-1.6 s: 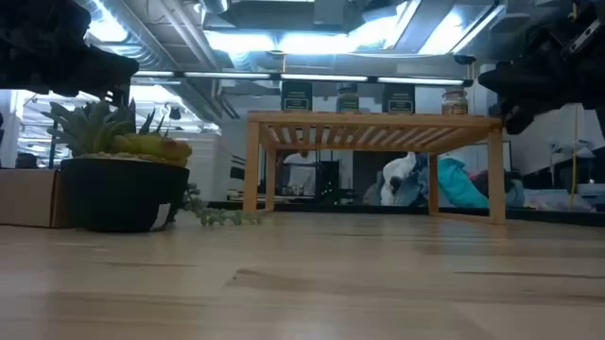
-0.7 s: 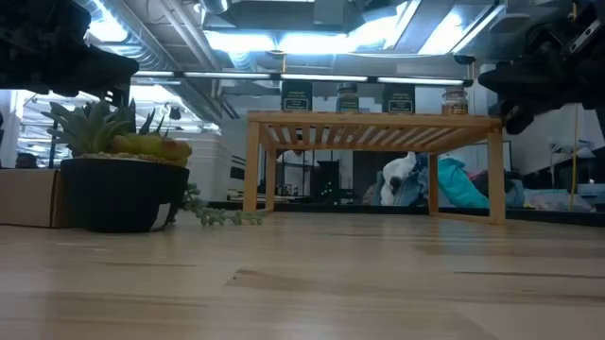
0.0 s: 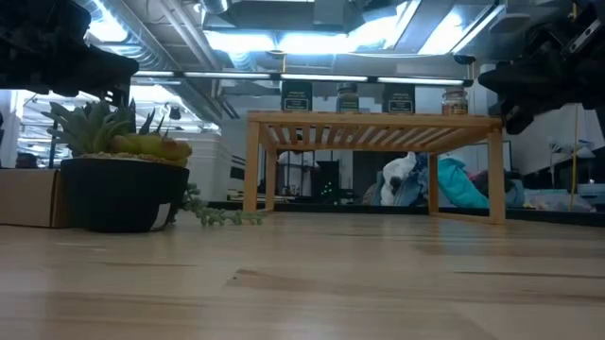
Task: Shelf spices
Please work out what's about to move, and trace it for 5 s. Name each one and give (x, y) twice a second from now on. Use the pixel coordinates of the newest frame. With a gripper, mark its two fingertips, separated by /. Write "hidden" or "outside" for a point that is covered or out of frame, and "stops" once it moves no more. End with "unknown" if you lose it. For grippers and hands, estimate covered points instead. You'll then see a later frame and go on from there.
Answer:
robot's left gripper: (137, 71)/(137, 71) (136, 71)/(136, 71) (137, 71)/(137, 71) (137, 71)/(137, 71) (137, 68)/(137, 68) (160, 45)/(160, 45) (172, 54)/(172, 54) (176, 90)/(176, 89) (179, 73)/(185, 66) (227, 53)/(232, 46) (254, 91)/(256, 85)
robot's right gripper: (485, 79)/(485, 79) (485, 79)/(485, 80) (485, 79)/(485, 79) (474, 110)/(474, 110) (473, 126)/(473, 126) stops

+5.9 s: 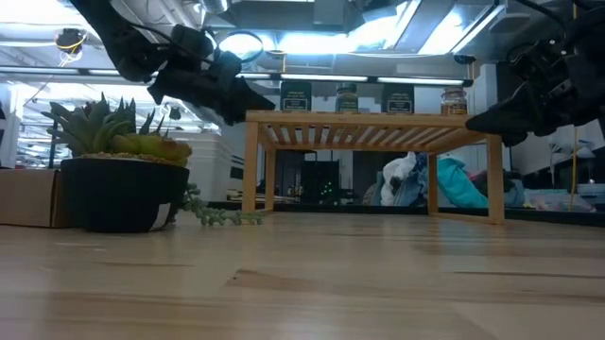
green black pepper tin: (297, 100) (298, 101) (299, 101) (293, 82) (262, 48) (207, 30) (234, 47) (270, 88) (298, 139) (327, 185) (345, 188)
robot's left gripper: (274, 116)/(275, 109) (284, 100)/(285, 93) (309, 119)/(311, 111) (313, 94)/(313, 92) (279, 52)/(278, 47) (218, 50)/(217, 42) (247, 49)/(244, 38) (322, 124)/(324, 119) (336, 164)/(339, 160) (346, 207)/(349, 205) (359, 210)/(362, 208)

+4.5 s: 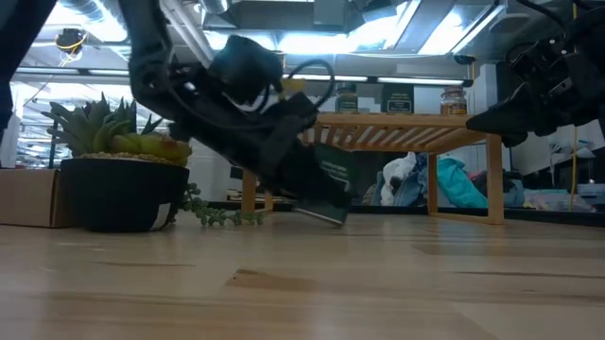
green black pepper tin: (327, 185) (345, 188) stops
robot's left gripper: (346, 207)/(349, 205) (359, 210)/(362, 208) (356, 222)/(359, 221) (359, 215)/(364, 214) (366, 194)/(372, 189) (375, 170)/(382, 164) (382, 96)/(387, 87) (364, 59)/(370, 55) (296, 74)/(298, 72) (279, 93)/(278, 93) (277, 94)/(277, 94)
robot's right gripper: (473, 125)/(473, 125) (473, 125)/(473, 125) (473, 125)/(473, 125) (473, 125)/(473, 125) (473, 125)/(473, 125) (473, 125)/(473, 125) (472, 118)/(472, 118) (470, 76)/(470, 76) (484, 64)/(484, 64) (482, 53)/(482, 53) (469, 73)/(468, 77)

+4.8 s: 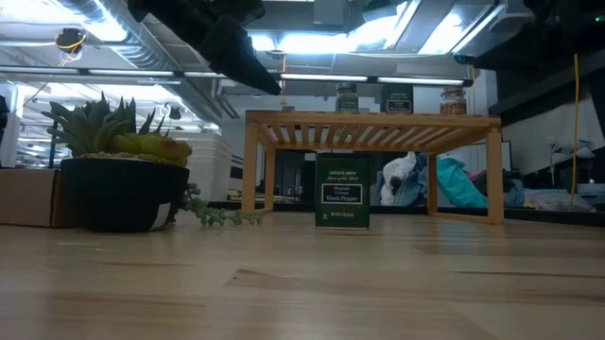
robot's left gripper: (279, 93)/(279, 92) (260, 94)/(261, 96) (241, 102)/(242, 104) (239, 104)/(240, 105) (239, 104)/(240, 105) (239, 104)/(239, 106) (210, 66)/(208, 64) (198, 95)/(195, 92) (195, 101)/(191, 98) stops
robot's right gripper: (479, 63)/(478, 64) (460, 80)/(459, 86) (468, 57)/(470, 62) (477, 81)/(480, 81) (476, 86)/(480, 85) (477, 90)/(478, 85) (497, 75)/(496, 75) (477, 74)/(478, 75) (467, 86)/(470, 91) (450, 108)/(452, 114) (442, 107)/(444, 114)

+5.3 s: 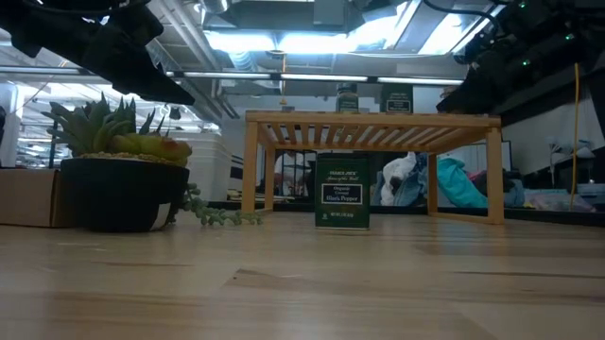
glass saffron jar: (454, 105) (454, 104) (454, 102) (453, 88) (456, 63) (445, 60) (411, 101) (384, 160) (379, 177) (399, 198) (406, 205)
robot's left gripper: (194, 102)/(190, 100) (194, 102)/(190, 100) (194, 102)/(190, 100) (194, 103)/(191, 100) (194, 103)/(191, 99) (194, 103)/(191, 99) (189, 106)/(185, 102) (184, 113)/(179, 109) (178, 121)/(173, 117) stops
robot's right gripper: (442, 107)/(444, 114) (442, 107)/(444, 114) (442, 104)/(442, 111) (445, 82)/(442, 94) (446, 47)/(437, 65) (430, 32)/(420, 56) (384, 96)/(377, 119) (339, 166)/(339, 175) (342, 181)/(344, 186) (347, 191)/(348, 194) (338, 169)/(339, 176)

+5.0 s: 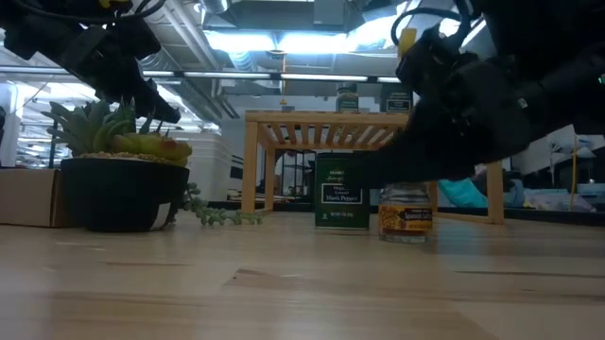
green black pepper tin: (398, 103) (398, 103) (398, 103) (398, 103) (398, 103) (398, 103) (398, 102) (396, 98) (400, 91) (420, 73) (438, 70)
robot's right gripper: (338, 169)/(339, 176) (341, 98)/(343, 110) (417, 45)/(419, 49) (446, 50)/(450, 52) (431, 72)/(437, 76) (413, 100)/(418, 106) (390, 108)/(391, 117) (390, 104)/(389, 109) (393, 97)/(391, 104) (414, 79)/(412, 85) (428, 75)/(426, 82)

